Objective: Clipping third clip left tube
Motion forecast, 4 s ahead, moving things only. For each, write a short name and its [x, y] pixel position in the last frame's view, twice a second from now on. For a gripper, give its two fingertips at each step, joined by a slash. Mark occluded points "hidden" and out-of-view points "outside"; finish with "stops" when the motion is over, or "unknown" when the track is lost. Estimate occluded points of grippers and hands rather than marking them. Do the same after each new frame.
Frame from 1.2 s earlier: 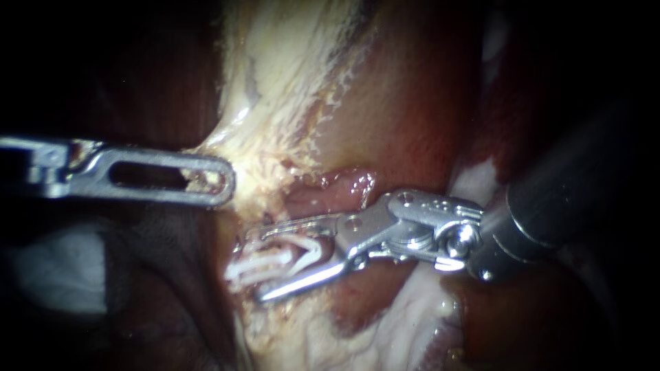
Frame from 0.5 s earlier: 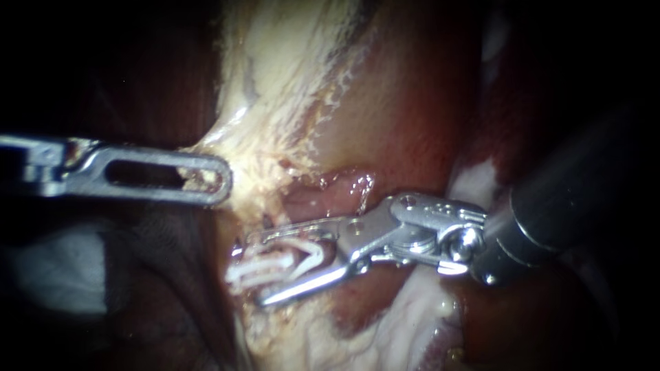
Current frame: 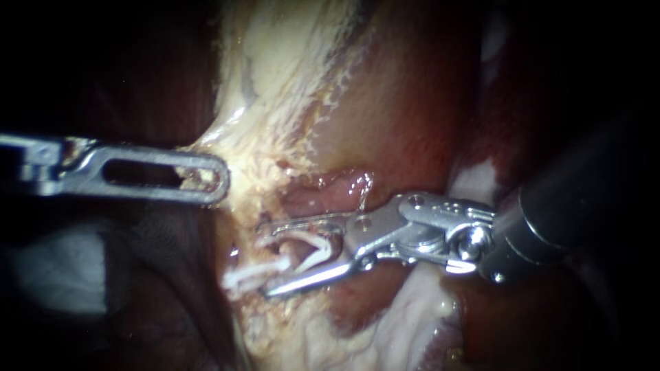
white open surgical clip: [297, 255] [290, 252] [285, 251] [280, 264] [266, 284] [246, 301] [242, 286] [241, 262] [240, 243]
white closed surgical clips: [256, 273] [252, 275] [252, 280] [253, 289] [250, 297] [245, 304] [251, 301] [260, 295] [267, 291]
yellowish tissue tube: [247, 246] [245, 246] [244, 248] [249, 251] [247, 256] [240, 259] [243, 255] [249, 250] [254, 245]
right gripper: [255, 231]/[267, 294] [255, 225]/[258, 290] [255, 221]/[249, 288] [250, 230]/[245, 302] [230, 251]/[232, 325] [202, 275]/[212, 348] [196, 263]/[204, 332] [194, 242]/[199, 305] [193, 226]/[195, 284]

